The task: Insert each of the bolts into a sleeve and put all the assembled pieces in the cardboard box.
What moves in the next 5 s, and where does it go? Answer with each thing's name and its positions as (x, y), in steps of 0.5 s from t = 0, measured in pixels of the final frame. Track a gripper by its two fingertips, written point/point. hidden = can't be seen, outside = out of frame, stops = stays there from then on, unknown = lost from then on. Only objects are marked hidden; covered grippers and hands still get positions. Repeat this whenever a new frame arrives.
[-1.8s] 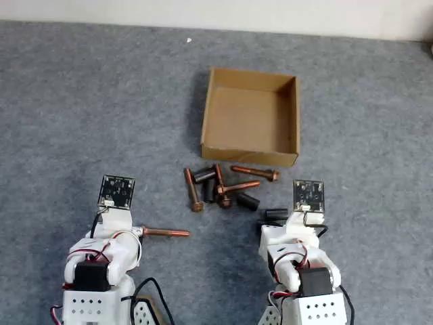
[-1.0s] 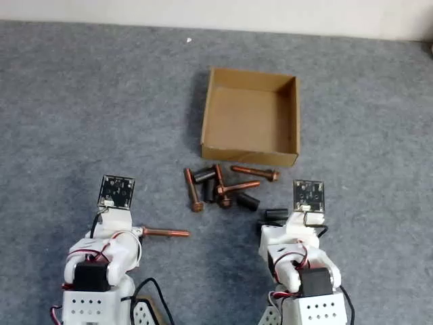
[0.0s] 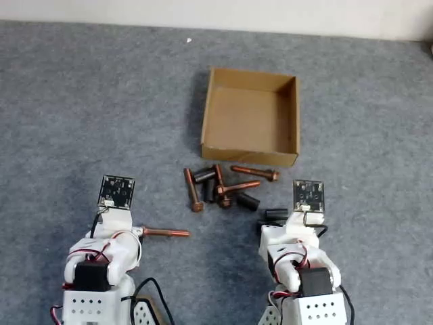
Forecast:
black sleeve: (248, 201) (248, 201) (248, 201) (248, 201) hidden hidden hidden (260, 181) (298, 177) (308, 175) (310, 175)
copper bolt: (193, 190) (193, 190) (193, 190) (193, 190) (193, 190) (193, 190) (193, 190) (193, 190) (193, 190) (193, 190) (182, 191)
left gripper: (116, 227)/(122, 227) (114, 223)/(119, 224) (99, 215)/(104, 216) (99, 215)/(104, 216) (99, 215)/(104, 216) (99, 215)/(104, 216) (99, 214)/(104, 215) (99, 213)/(104, 214) (106, 186)/(122, 197) (170, 171)/(191, 181) (167, 175)/(183, 182)
right gripper: (284, 225)/(290, 225) (290, 221)/(295, 221) (289, 195)/(295, 194) (237, 196)/(266, 186) (237, 205)/(260, 193) (242, 204)/(254, 197) (248, 193)/(261, 188) (255, 181)/(268, 178) (292, 177)/(305, 177) (302, 174)/(315, 175) (304, 173)/(317, 174)

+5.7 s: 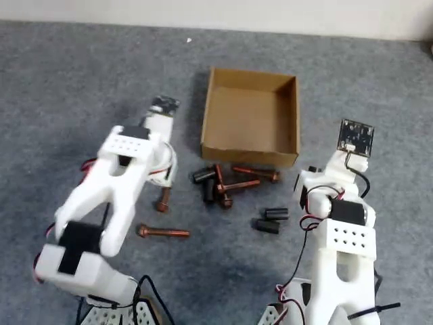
copper bolt: (166, 192) (165, 190) (165, 189) (162, 178) (159, 177) (154, 187) (154, 187) (154, 187) (154, 187) (158, 180) hidden
left gripper: (162, 181)/(171, 183) (163, 182)/(171, 185) (163, 183)/(172, 186) (157, 175)/(166, 177) (155, 180)/(161, 174) (147, 183)/(170, 159) (145, 174)/(163, 166) (147, 164)/(152, 173) (153, 168)/(151, 190) (158, 173)/(157, 181) (153, 155)/(156, 163)

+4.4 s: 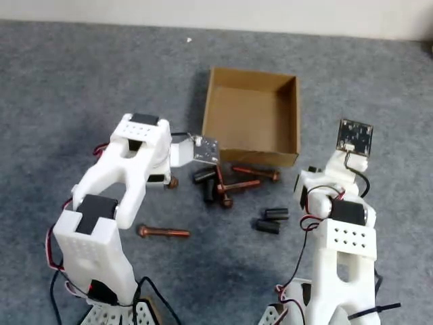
black sleeve: (313, 174) (314, 175) (300, 164) (260, 157) (221, 150) (222, 157) (224, 160) (229, 159) (231, 148) (237, 139) (262, 133)
copper bolt: (158, 180) hidden hidden hidden (204, 100) (211, 104) (215, 110) (215, 117) (220, 125) (234, 135) (262, 132)
left gripper: (158, 176)/(157, 185) (156, 160)/(157, 168) (143, 138)/(153, 142) (172, 119)/(183, 121) (200, 100)/(214, 100) (207, 101)/(221, 102) (212, 106)/(225, 107) (212, 113)/(225, 113) (217, 119)/(231, 119) (211, 126)/(242, 135) (160, 130)/(196, 141)
right gripper: (307, 173)/(320, 174) (307, 174)/(321, 175) (291, 164)/(307, 167) (252, 158)/(268, 157) (212, 152)/(228, 148) (214, 159)/(229, 152) (217, 162)/(232, 154) (222, 161)/(237, 153) (223, 150)/(238, 144) (229, 138)/(246, 133) (252, 129)/(271, 126)

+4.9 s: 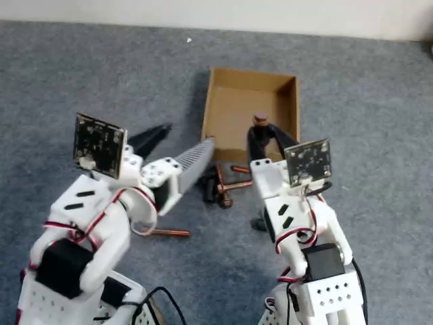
black sleeve: (261, 135) (265, 125) (264, 111) (278, 124) hidden (285, 125) stops
copper bolt: (261, 134) (265, 125) (264, 112) (277, 128) hidden (284, 131) stops
copper bolt: (222, 186) (222, 186) (222, 186) (222, 186) (222, 186) (222, 186) hidden hidden hidden hidden (233, 183)
copper bolt: (237, 186) (237, 186) (237, 186) (237, 186) (237, 186) (237, 186) hidden hidden hidden hidden (250, 181)
left gripper: (171, 125)/(212, 139) (114, 150)/(128, 150) (95, 166)/(102, 164) (93, 170)/(101, 168) (93, 171)/(101, 168) (91, 171)/(98, 168) (90, 171)/(97, 169) (90, 171)/(97, 169) (92, 174)/(101, 171) (96, 178)/(107, 175) (110, 192)/(123, 195)
right gripper: (252, 130)/(270, 127) (256, 125)/(273, 123) (257, 112)/(272, 109) (264, 113)/(287, 111) (253, 132)/(277, 128) (217, 171)/(239, 163) (203, 191)/(222, 182) (205, 195)/(220, 188) (219, 193)/(232, 188) (240, 191)/(253, 186) (259, 189)/(271, 186)

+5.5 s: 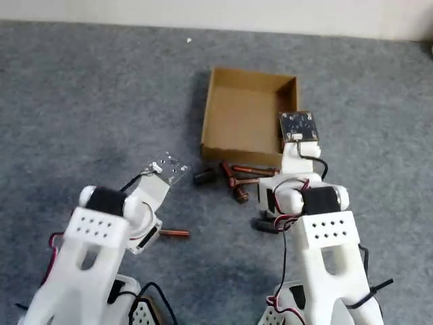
black sleeve: hidden hidden hidden hidden hidden hidden hidden hidden (275, 186) (275, 180) (253, 181)
copper bolt: (163, 232) (165, 221) (165, 217) (166, 214) (166, 210) (166, 210) (164, 205) (160, 203) (147, 166) (160, 149) (181, 149)
left gripper: (139, 220)/(152, 240) (150, 216)/(156, 225) (148, 211)/(159, 218) (146, 207)/(162, 210) (144, 202)/(165, 202) (145, 210)/(170, 205) (156, 207)/(164, 200) (155, 204)/(163, 199) (142, 164)/(152, 160) (155, 147)/(168, 146) (176, 147)/(190, 147)
right gripper: (274, 191)/(287, 189) (274, 191)/(287, 189) (274, 191)/(287, 189) (274, 192)/(287, 190) (274, 192)/(287, 190) (274, 192)/(287, 190) (274, 192)/(287, 190) (274, 192)/(287, 190) (270, 189)/(284, 186) (266, 181)/(283, 180) (244, 182)/(261, 179)

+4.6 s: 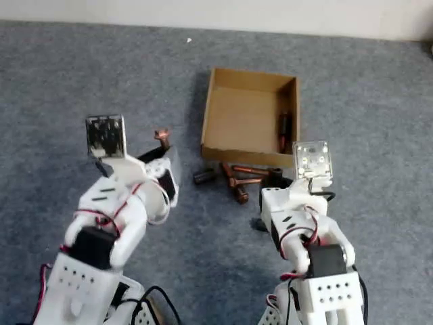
black sleeve: (275, 179) (247, 181) (230, 183) (228, 184) (226, 186) (225, 186) (224, 187) (226, 186) (238, 184) (249, 181) (256, 185)
copper bolt: (165, 148) (185, 149) (198, 151) (203, 155) (208, 159) (211, 163) (215, 169) (224, 174) (236, 177) (249, 179) (256, 183)
left gripper: (161, 147)/(174, 146) (180, 147)/(194, 147) (193, 148)/(208, 149) (197, 152)/(213, 153) (202, 156)/(217, 157) (206, 160)/(222, 160) (210, 164)/(225, 166) (203, 168)/(216, 170) (178, 166)/(187, 168) (153, 164)/(159, 165) (154, 188)/(158, 190)
right gripper: (266, 179)/(283, 179) (239, 183)/(255, 179) (222, 185)/(238, 179) (220, 187)/(236, 180) (219, 189)/(234, 181) (218, 190)/(232, 181) (216, 190)/(232, 182) (219, 189)/(235, 182) (230, 185)/(246, 178) (240, 181)/(258, 175) (248, 184)/(265, 180)

